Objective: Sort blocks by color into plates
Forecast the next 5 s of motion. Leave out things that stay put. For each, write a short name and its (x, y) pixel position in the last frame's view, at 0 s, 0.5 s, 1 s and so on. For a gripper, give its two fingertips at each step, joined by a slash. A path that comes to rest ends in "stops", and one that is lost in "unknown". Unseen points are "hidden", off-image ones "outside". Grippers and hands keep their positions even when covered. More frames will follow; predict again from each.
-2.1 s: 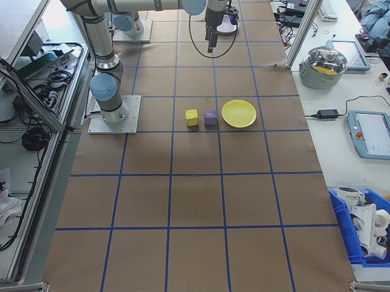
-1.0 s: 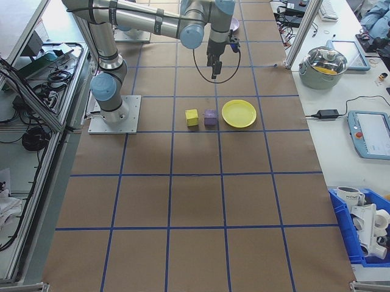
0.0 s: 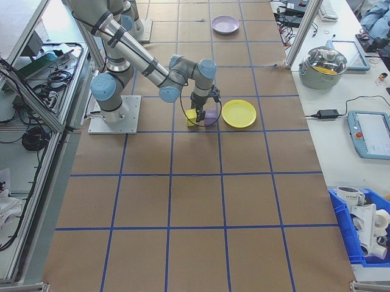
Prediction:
yellow block: (192, 117) (204, 113) (217, 109) (229, 105) (237, 108) stops
purple block: (210, 117) (210, 117) (210, 117) (210, 117) (210, 117) (210, 117) (210, 117) (209, 113) (208, 103) (206, 93) (200, 70)
left gripper: (198, 122)/(199, 115) (210, 117)/(212, 111) (222, 112)/(225, 106) (233, 108)/(237, 102) (241, 111)/(246, 105) (234, 116)/(237, 109) (224, 121)/(226, 114) (216, 119)/(218, 112) (212, 108)/(214, 102) (208, 97)/(210, 92) (202, 73)/(203, 69)

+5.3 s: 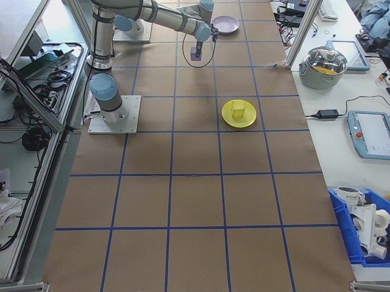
purple block: (196, 54) (196, 54) (197, 55) (197, 55) (197, 55) (197, 55) (197, 55) (197, 55) (201, 48) (211, 34) (221, 20)
left gripper: (197, 57)/(199, 53) (201, 59)/(203, 55) (205, 61)/(207, 57) (209, 66)/(210, 61) (203, 61)/(204, 57) (196, 55)/(197, 51) (194, 52)/(195, 48) stops
right gripper: outside outside outside outside outside (197, 50)/(198, 46) (197, 52)/(198, 48) (197, 55)/(198, 51) (201, 50)/(202, 46) (210, 36)/(211, 32) (219, 22)/(221, 18)

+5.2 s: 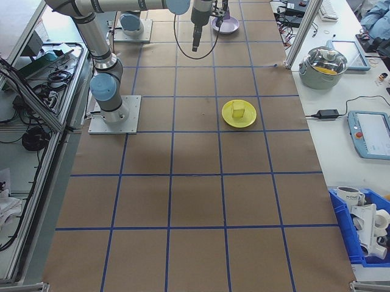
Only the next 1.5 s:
purple block: (225, 13) (226, 17) (227, 21) (227, 23)

